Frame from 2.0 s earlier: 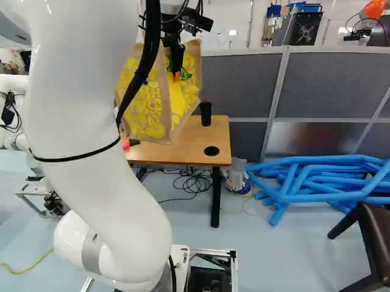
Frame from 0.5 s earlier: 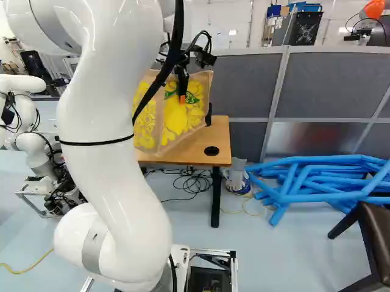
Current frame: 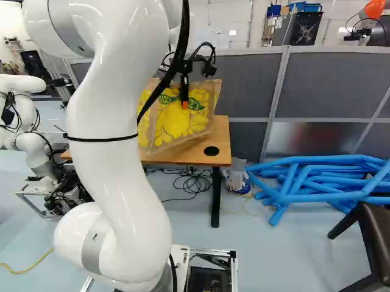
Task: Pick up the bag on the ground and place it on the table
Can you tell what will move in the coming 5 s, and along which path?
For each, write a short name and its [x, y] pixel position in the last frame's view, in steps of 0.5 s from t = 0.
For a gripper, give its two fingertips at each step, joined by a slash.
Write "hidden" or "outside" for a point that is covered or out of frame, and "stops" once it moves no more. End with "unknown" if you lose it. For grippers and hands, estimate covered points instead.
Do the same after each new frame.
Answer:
yellow lemon-print tote bag: [176, 116] [184, 119] [189, 121] stops
black gripper with orange fingertips: [185, 109]/[186, 106] [190, 114]/[190, 112] [195, 117]/[195, 115] [196, 120]/[196, 118] [195, 121]/[196, 116] [193, 120]/[195, 113] [192, 114]/[196, 105] [191, 109]/[196, 98] [190, 103]/[197, 90] [189, 100]/[197, 86] [189, 96]/[196, 83]

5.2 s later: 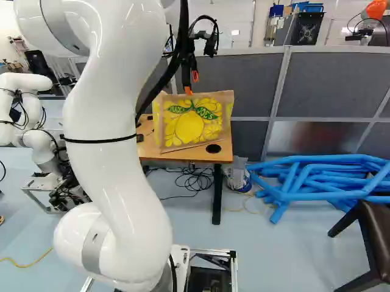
yellow lemon-print tote bag: [193, 120] [196, 115] [200, 110] [203, 104] stops
black gripper with orange fingertips: [189, 95]/[196, 82] [189, 95]/[196, 82] [189, 95]/[196, 82] [189, 95]/[196, 82] [189, 95]/[196, 82] [189, 95]/[196, 82] [190, 97]/[196, 83] [192, 100]/[195, 87] [194, 105]/[194, 95] [197, 111]/[195, 105] [199, 119]/[197, 115]

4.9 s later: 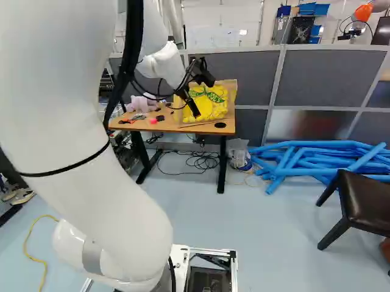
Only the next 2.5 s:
black gripper with orange fingertips: [198, 118]/[196, 113] [200, 125]/[199, 121] [201, 131]/[199, 128] [203, 137]/[200, 134] [204, 141]/[201, 138] [203, 141]/[200, 139]

